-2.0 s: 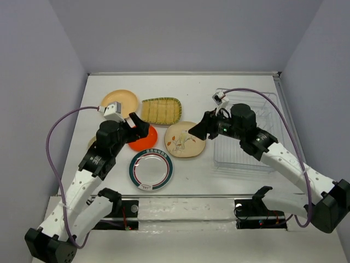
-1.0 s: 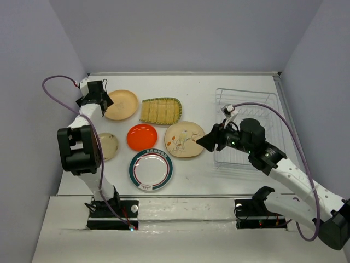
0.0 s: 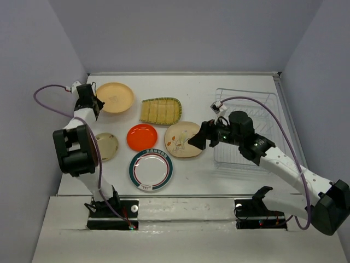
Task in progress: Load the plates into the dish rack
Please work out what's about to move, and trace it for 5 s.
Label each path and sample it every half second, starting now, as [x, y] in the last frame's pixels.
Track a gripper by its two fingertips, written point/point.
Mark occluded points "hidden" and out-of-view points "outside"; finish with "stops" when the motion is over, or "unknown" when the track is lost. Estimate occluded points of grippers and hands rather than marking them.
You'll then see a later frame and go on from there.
round yellow plate: [114, 98] [141, 105] [164, 115] [187, 117] [249, 95] hidden [266, 114] [265, 109] [264, 98] [264, 95] [265, 95]
white wire dish rack: [249, 129] [249, 129] [249, 129] [249, 129] [249, 129] [249, 129] [249, 129] [248, 125] [247, 115] stops
robot's left gripper: [99, 105]/[99, 105] [127, 96]/[127, 96] [144, 115]/[144, 115] [146, 120]/[161, 125] [145, 128]/[161, 138] [145, 131]/[160, 143] [143, 131]/[160, 142] [143, 131]/[160, 141] [139, 127]/[157, 134] [137, 126]/[155, 131] [131, 129]/[147, 127]
robot's right gripper: [187, 141]/[197, 136] [179, 118]/[189, 112] [178, 117]/[189, 112] [189, 111]/[190, 111] [273, 96]/[275, 97] [289, 95]/[292, 95] [281, 101]/[283, 100] [273, 107]/[276, 107] [266, 92]/[275, 91] [264, 82]/[281, 87] [199, 110]/[210, 108]

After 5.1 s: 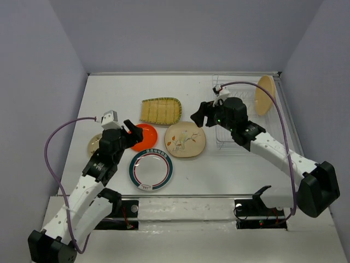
small orange plate: [142, 137] [142, 137] [142, 137] [141, 132] [139, 128] [162, 118] [206, 96] [241, 86] hidden hidden hidden
robot's left gripper: [128, 133]/[141, 128] [127, 145]/[134, 138] [128, 144]/[132, 140] [127, 140]/[127, 140] [121, 135]/[121, 135] [134, 133]/[134, 133] [131, 121]/[148, 123] [132, 128]/[149, 133] [131, 129]/[149, 133] [133, 129]/[150, 134] [145, 137]/[161, 140]
robot's right gripper: [191, 116]/[202, 113] [186, 128]/[196, 123] [185, 129]/[194, 124] [180, 133]/[189, 127] [162, 127]/[171, 123] [157, 125]/[166, 123] [204, 92]/[204, 92] [267, 84]/[267, 84] [271, 81]/[271, 81] [263, 89]/[263, 89] [254, 91]/[270, 90]

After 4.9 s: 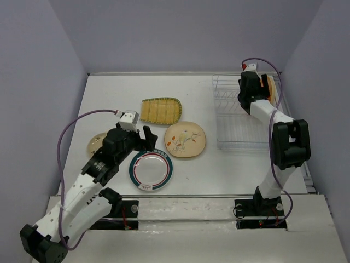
beige plate with bird pattern: [185, 139] [185, 139] [185, 139] [192, 137] [182, 137] [168, 134] [171, 132] [201, 93] [248, 89] [255, 94] [253, 95]
robot's left gripper: [140, 133]/[157, 136] [152, 141]/[166, 143] [163, 135]/[175, 135] [177, 131]/[177, 131] [160, 135]/[160, 135] [149, 128]/[149, 128] [152, 126]/[152, 126] [140, 120]/[156, 125] [140, 127]/[157, 133] stops
robot's right gripper: [255, 92]/[269, 89] [240, 82]/[257, 84] [207, 108]/[220, 107] [205, 109]/[217, 107] [195, 122]/[206, 116] [183, 127]/[191, 121] [180, 127]/[180, 127] [202, 93]/[203, 93] [265, 82]/[267, 83] [263, 88]/[265, 88] [260, 92]/[264, 92]

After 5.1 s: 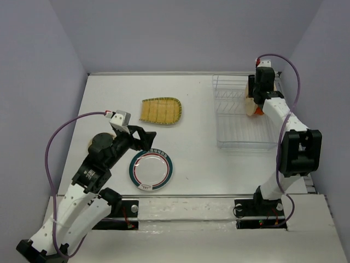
small cream plate: [103, 146] [103, 146] [103, 146] [103, 146] [103, 146] [111, 142] [208, 86] hidden hidden hidden hidden
robot's left gripper: [138, 126]/[156, 132] [131, 126]/[150, 128] [103, 118]/[124, 117] [103, 125]/[123, 125] [102, 127]/[121, 127] [101, 127]/[120, 127] [105, 127]/[124, 129] [108, 127]/[127, 129] stops
robot's right gripper: [257, 91]/[268, 90] [231, 78]/[246, 79] [141, 130]/[150, 128] [117, 139]/[124, 139] [114, 143]/[117, 144] [120, 140]/[120, 140] [220, 71]/[220, 71] [253, 84]/[253, 84] [254, 82]/[254, 82] [257, 82]/[257, 82] [250, 88]/[255, 86]

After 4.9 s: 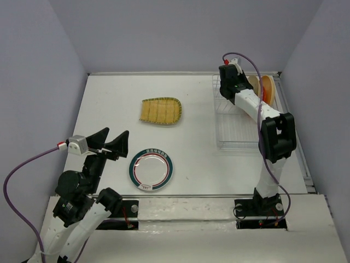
white plate with green rim: [151, 169] [151, 169] [151, 169] [148, 171] [157, 124] hidden hidden [242, 95] stops
robot's left gripper: [109, 127]/[127, 130] [110, 127]/[129, 129] [114, 125]/[133, 127] [115, 125]/[134, 127] [113, 126]/[132, 128] [111, 126]/[130, 129] [111, 126]/[130, 129] [119, 125]/[138, 126] [141, 122]/[157, 119] [137, 122]/[146, 113] [139, 122]/[143, 113]
robot's right gripper: [253, 87]/[254, 87] [238, 88]/[250, 87] [172, 151]/[179, 148] [161, 163]/[163, 162] [175, 117]/[175, 117] [255, 73]/[255, 73] [258, 78]/[258, 78] [246, 89]/[252, 88] [237, 84]/[254, 86] [190, 122]/[204, 118] [177, 129]/[190, 124]

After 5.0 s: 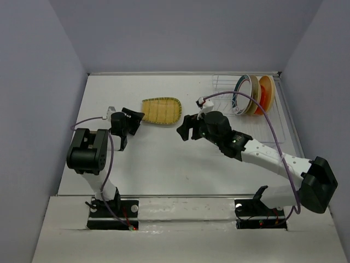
yellow woven-pattern scoop plate: [161, 111] [162, 108] [160, 125] [157, 112] [161, 111] [169, 96] [226, 79] [237, 84] [235, 89] [230, 91] [230, 95]
robot's left gripper: [139, 122]/[143, 113] [143, 109]/[143, 109] [140, 128]/[140, 128] [134, 117]/[134, 117] [135, 116]/[135, 116] [144, 122]/[146, 116] [138, 120]/[155, 125] [136, 127]/[153, 133] stops
robot's right gripper: [177, 129]/[190, 124] [168, 133]/[180, 130] [166, 126]/[178, 128] [168, 128]/[180, 132] [162, 122]/[169, 122] [179, 104]/[182, 104] [242, 84]/[245, 84] [247, 88]/[251, 88] [244, 91]/[248, 91] [240, 92]/[243, 92] [233, 93]/[247, 93]

